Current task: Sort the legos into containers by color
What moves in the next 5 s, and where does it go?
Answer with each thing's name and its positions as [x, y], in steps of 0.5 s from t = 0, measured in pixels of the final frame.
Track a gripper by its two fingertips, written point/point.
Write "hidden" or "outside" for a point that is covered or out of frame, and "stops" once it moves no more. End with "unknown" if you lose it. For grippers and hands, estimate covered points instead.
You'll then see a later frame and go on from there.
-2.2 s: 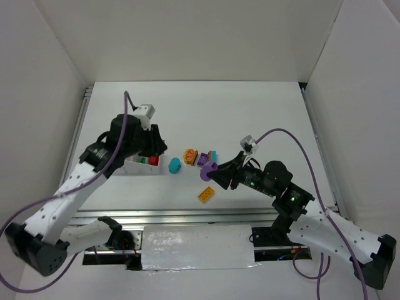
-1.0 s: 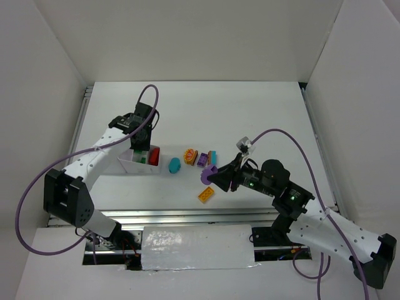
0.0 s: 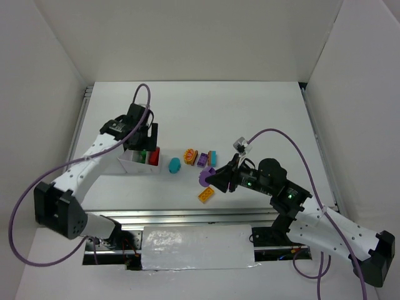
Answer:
rounded purple lego: [207, 177] [200, 179] [193, 181] [193, 175] [193, 170] hidden hidden [127, 153] [128, 154] [128, 156] hidden
robot's left gripper: [129, 146]/[151, 147] [171, 152]/[179, 163] [188, 171]/[187, 184] [191, 176]/[191, 183] [184, 155]/[188, 160] [127, 134]/[137, 134] [119, 143]/[128, 144] [121, 145]/[130, 146] [117, 145]/[134, 146] [113, 142]/[137, 142] [111, 156]/[134, 154]
robot's right gripper: [206, 178]/[210, 174] [197, 182]/[199, 176] [194, 183]/[194, 177] [193, 181]/[193, 175] [194, 176]/[200, 162] [205, 174]/[217, 162] [205, 176]/[217, 164] [204, 177]/[215, 165] [203, 178]/[215, 166] [196, 162]/[215, 160] [195, 165]/[205, 166]

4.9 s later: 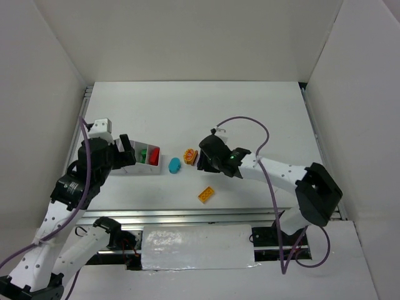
small purple lego brick: hidden hidden hidden hidden hidden hidden hidden [159, 167] [158, 167] [138, 154] [128, 148]
robot's left gripper: [110, 152]/[133, 149] [117, 157]/[139, 156] [118, 157]/[141, 156] [119, 157]/[141, 156] [120, 157]/[142, 156] [121, 156]/[143, 156] [137, 158]/[156, 157] [145, 161]/[161, 161] [157, 160]/[159, 160] [140, 147]/[144, 147] [123, 136]/[127, 136]
robot's right gripper: [198, 165]/[207, 167] [194, 164]/[205, 166] [197, 163]/[208, 165] [199, 163]/[210, 165] [198, 159]/[209, 161] [201, 159]/[208, 160] [172, 168]/[180, 165] [156, 175]/[161, 171] [156, 171]/[161, 167] [154, 171]/[169, 161] [176, 166]/[192, 156]

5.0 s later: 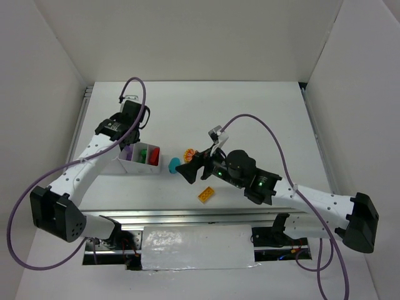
rectangular yellow lego brick: [206, 194] [206, 194] [206, 194] [206, 194] [206, 194] [205, 194] [204, 194] [197, 184] hidden [110, 144] [112, 148]
robot's left gripper: [123, 136]/[127, 136] [124, 139]/[128, 139] [120, 141]/[134, 143] [110, 136]/[134, 133] [174, 162]/[193, 170] [196, 182]/[212, 195] [202, 190]/[211, 197] [188, 164]/[195, 168] [105, 120]/[115, 120] [106, 138]/[114, 137] [107, 142]/[115, 141]
robot's right gripper: [177, 167]/[192, 156] [181, 171]/[197, 161] [181, 171]/[197, 161] [196, 163]/[216, 162] [233, 150]/[254, 157] [235, 157]/[256, 162] [234, 162]/[255, 165] [235, 160]/[257, 163] [224, 161]/[244, 161] [211, 166]/[231, 162] [209, 166]/[229, 162]

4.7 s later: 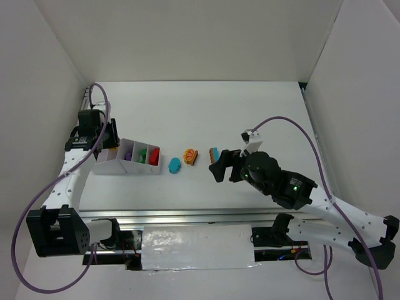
rectangular yellow lego brick: [112, 146] [112, 150] [113, 153] [113, 154] hidden hidden hidden hidden hidden hidden hidden
round yellow patterned lego: [189, 156] [189, 156] [189, 156] [189, 156] [189, 156] [190, 156] [189, 160] [184, 164] [181, 167] [177, 169] [177, 170]
flat brown lego plate: [194, 158] [194, 158] [194, 158] [194, 158] [194, 158] [195, 158] [194, 161] [190, 164] [187, 167] [183, 169] [184, 169]
robot's left gripper: [109, 140]/[117, 139] [107, 142]/[115, 141] [103, 143]/[116, 141] [95, 142]/[116, 134] [110, 150]/[131, 145] [111, 151]/[133, 146] [125, 152]/[145, 149] [158, 157]/[167, 155] [170, 161]/[177, 159] [182, 167]/[185, 167] [182, 165]/[185, 167]
robot's right gripper: [210, 166]/[231, 162] [208, 166]/[228, 162] [208, 167]/[228, 163] [194, 162]/[216, 162] [183, 152]/[203, 156] [186, 154]/[198, 157] [193, 160]/[205, 162] [185, 160]/[195, 158] [177, 173]/[186, 166] [173, 176]/[182, 167] [171, 181]/[183, 166]

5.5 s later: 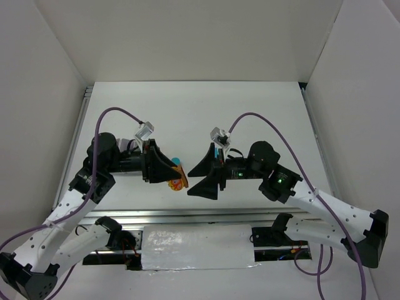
round yellow patterned lego: [176, 181] [173, 183] [174, 180] [173, 183] [174, 179] [172, 173] [169, 167] [110, 143] [111, 146] [112, 151] hidden
flat brown lego plate: [184, 177] [181, 180] [183, 177] [182, 180] [183, 178] [188, 175] [197, 171] [202, 172] [202, 174] [202, 176] [197, 178]
robot's left gripper: [180, 169]/[181, 175] [180, 173]/[181, 178] [181, 169]/[181, 174] [180, 172]/[180, 178] [180, 168]/[180, 181] [179, 172]/[179, 178] [153, 145]/[160, 148] [105, 137]/[114, 136] [105, 140]/[114, 139] [104, 144]/[116, 143] [96, 142]/[118, 137]
robot's right gripper: [187, 190]/[188, 174] [181, 187]/[183, 178] [179, 179]/[184, 170] [177, 185]/[177, 180] [179, 183]/[179, 177] [180, 180]/[180, 174] [197, 172]/[199, 166] [197, 175]/[199, 169] [198, 179]/[201, 173] [198, 180]/[200, 174] [196, 181]/[199, 175]

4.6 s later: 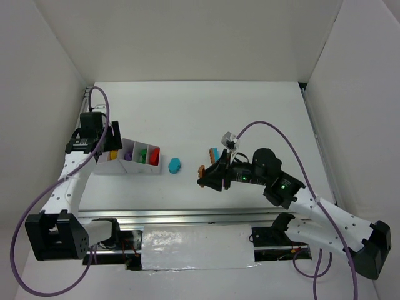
flat brown lego plate: [202, 176] [195, 179] [190, 181] [186, 185] [185, 185] [185, 184] [153, 157] hidden hidden [101, 146] [102, 147]
robot's left gripper: [101, 145]/[118, 143] [102, 138]/[123, 133] [176, 161]/[179, 171] [186, 169]/[187, 180] [187, 170]/[188, 180] [188, 173]/[188, 178] [166, 142]/[172, 145] [93, 124]/[102, 120] [84, 138]/[92, 134] [87, 140]/[95, 136] [88, 141]/[97, 136]
robot's right gripper: [197, 180]/[200, 174] [194, 181]/[197, 176] [184, 187]/[185, 182] [181, 189]/[181, 184] [180, 189]/[180, 184] [181, 188]/[180, 183] [183, 190]/[186, 175] [192, 191]/[200, 176] [195, 193]/[202, 177] stops

